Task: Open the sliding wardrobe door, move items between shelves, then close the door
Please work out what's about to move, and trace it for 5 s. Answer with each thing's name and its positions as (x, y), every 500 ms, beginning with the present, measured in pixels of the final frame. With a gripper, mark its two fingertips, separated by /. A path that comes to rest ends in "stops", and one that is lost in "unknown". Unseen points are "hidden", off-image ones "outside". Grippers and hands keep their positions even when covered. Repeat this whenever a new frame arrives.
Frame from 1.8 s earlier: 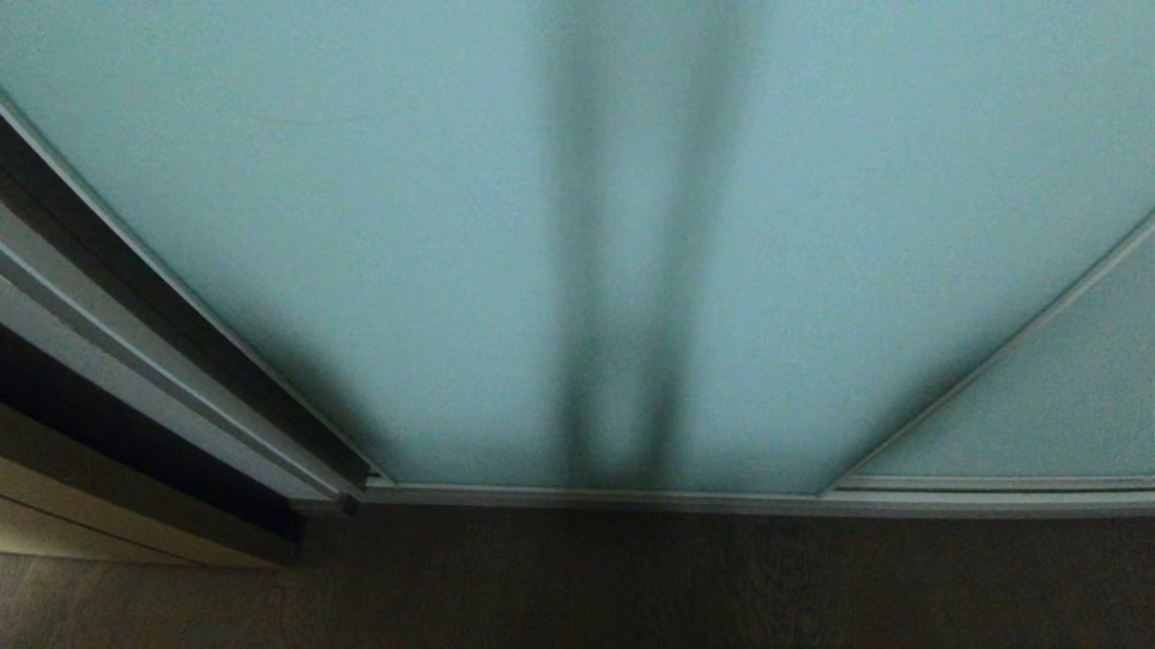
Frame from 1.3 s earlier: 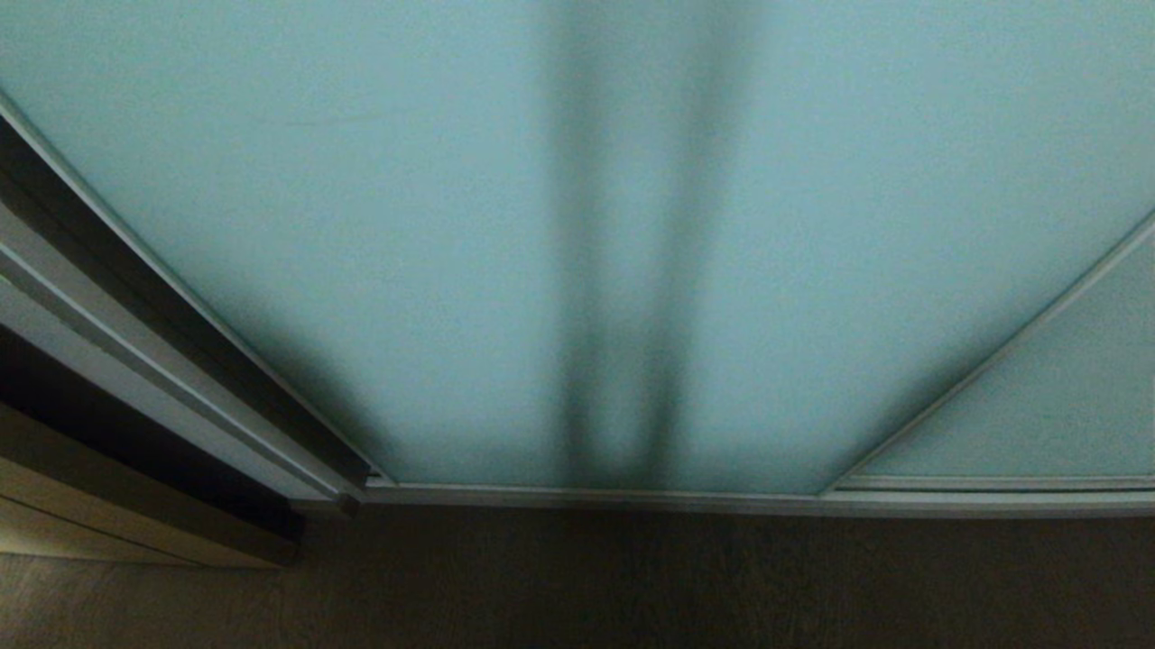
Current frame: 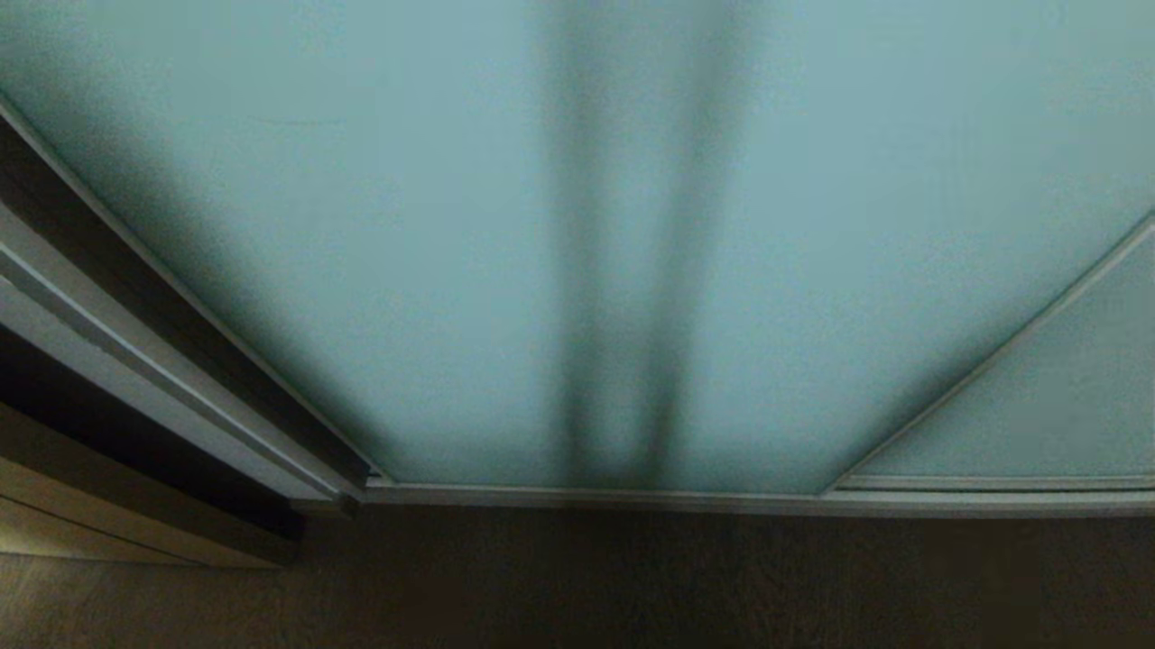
light blue sliding wardrobe door: (592, 213) (592, 213) (592, 213) (592, 213) (592, 213) (592, 213) (594, 213) (607, 214) (655, 218) (714, 224) (764, 231)

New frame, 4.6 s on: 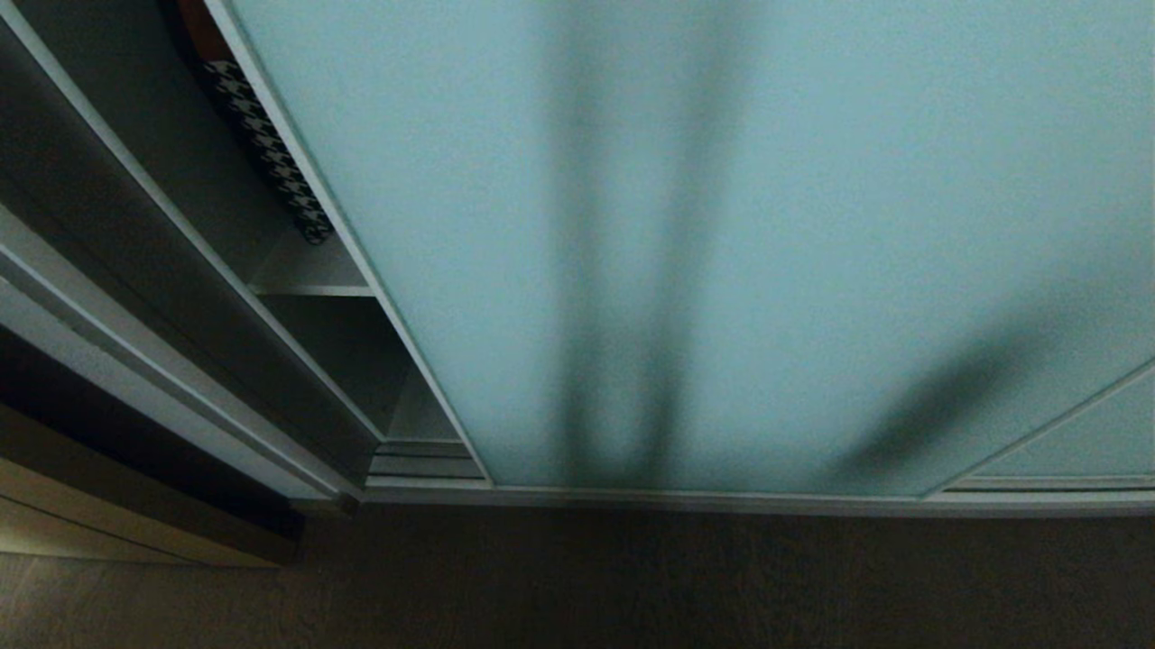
light blue sliding wardrobe door: (725, 225) (774, 232) (823, 240) (882, 246) (943, 267) (977, 300) (1003, 335) (1029, 371) (1036, 379) (1042, 385) (1044, 387)

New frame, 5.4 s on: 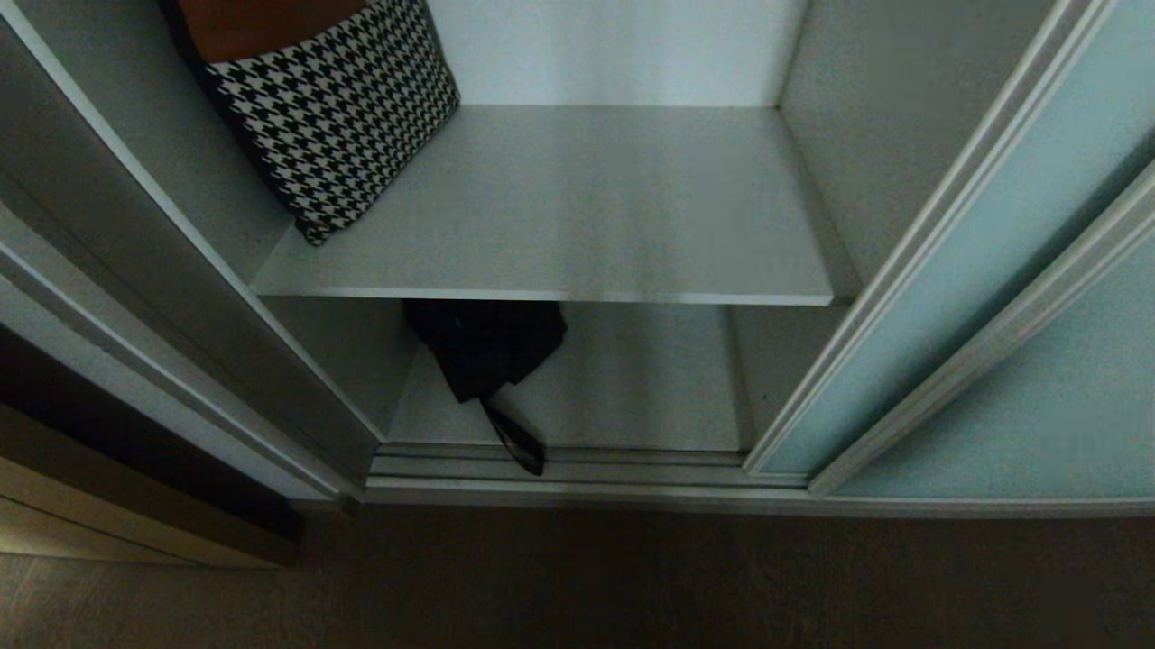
black fabric bag with straps: (484, 337) (481, 325) (474, 299) (465, 269) (454, 236) (443, 209) (434, 190) stops
black robot gripper: outside outside outside outside outside outside outside outside (50, 617)/(14, 631) (118, 623)/(74, 636) (209, 614)/(153, 622)

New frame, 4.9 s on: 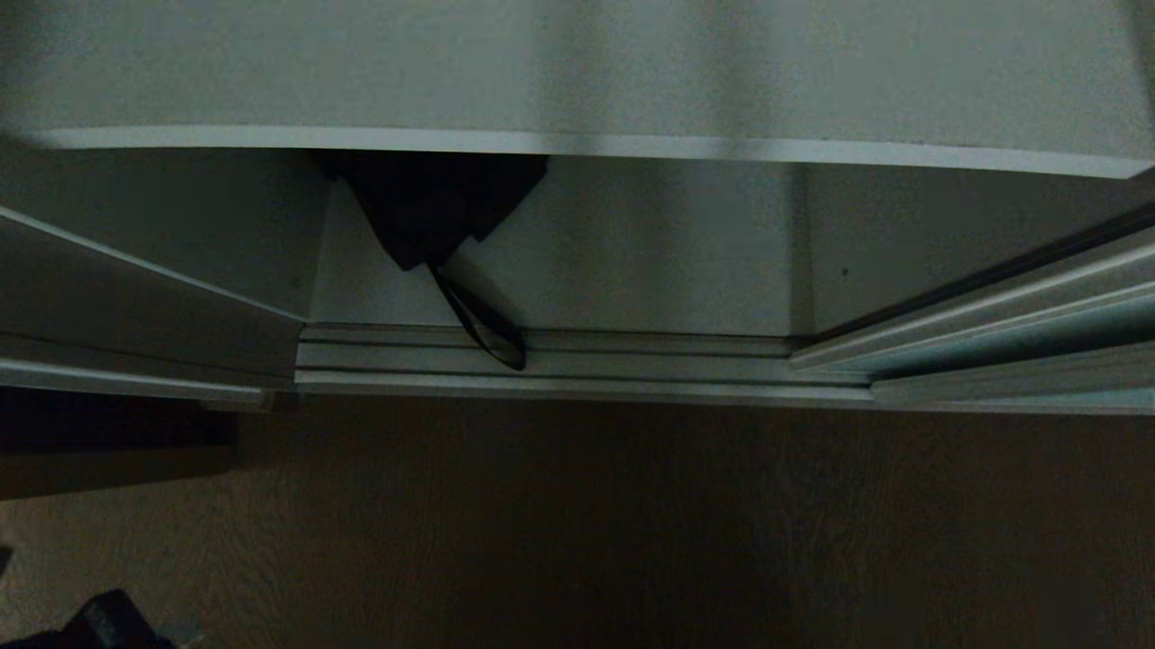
black robot gripper: (199, 631)/(144, 642) (280, 506)/(212, 497) (348, 409)/(280, 395) (372, 328)/(305, 315) (389, 275)/(323, 260) (417, 242)/(349, 229) (440, 242)/(368, 221) (451, 240)/(379, 216) (453, 237)/(385, 215) (452, 236)/(389, 215) (445, 230)/(404, 217)

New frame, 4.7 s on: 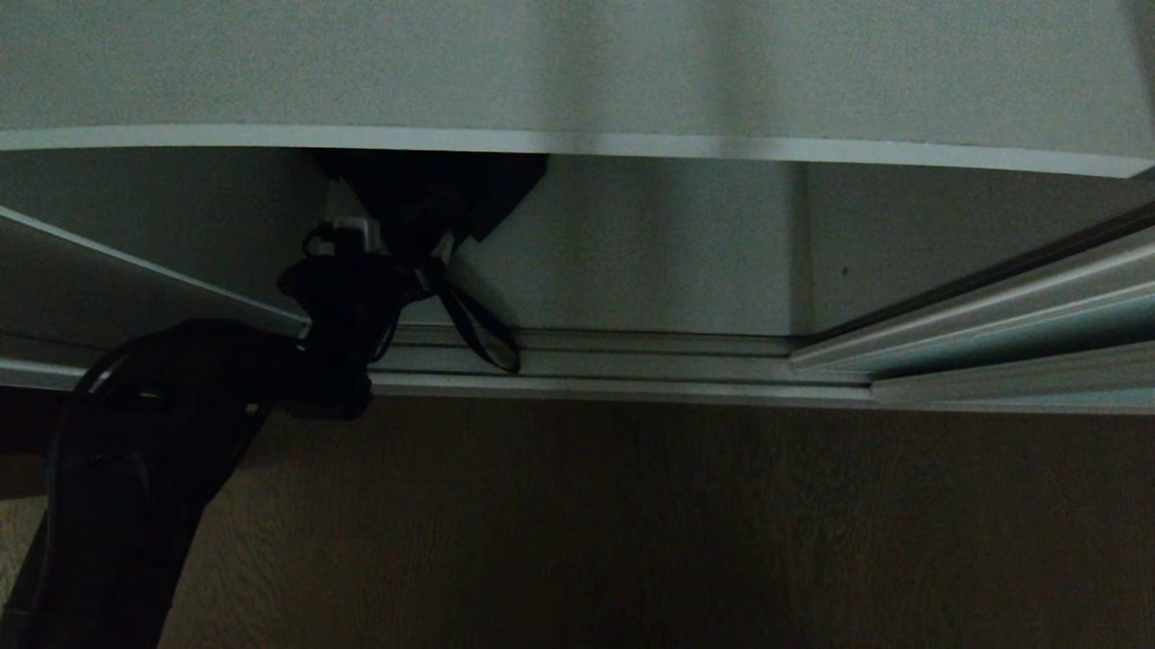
black fabric bag with straps: (433, 187) (433, 187) (433, 189) (434, 198) (444, 217) (453, 235) (456, 249) (450, 263) (439, 284) (413, 340) (378, 388)
black robot gripper: (451, 234)/(392, 215) (440, 227)/(414, 219) (433, 231)/(422, 225) (436, 243)/(425, 238) (454, 266)/(443, 260) (471, 289)/(461, 283) (477, 317)/(466, 312) (461, 325)/(450, 320) (434, 329)/(424, 324) (381, 369)/(372, 362) (316, 407)/(307, 400)

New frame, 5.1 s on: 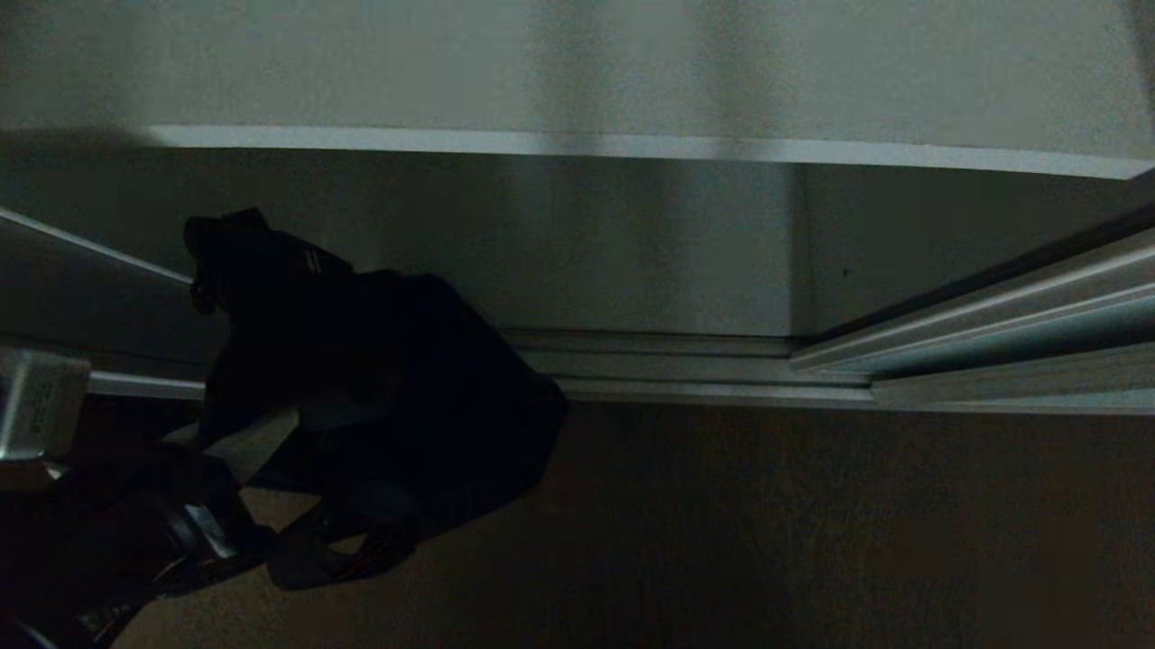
black fabric bag with straps: (368, 400) (291, 406) (233, 423) (193, 452) (206, 525) (214, 569) (220, 577) (225, 584) (227, 588) (225, 593) (224, 597)
black robot gripper: (298, 416)/(289, 409) (200, 421)/(191, 411) (114, 433)/(105, 422) (64, 494)/(55, 482) (74, 573)/(65, 562) outside outside outside outside outside outside

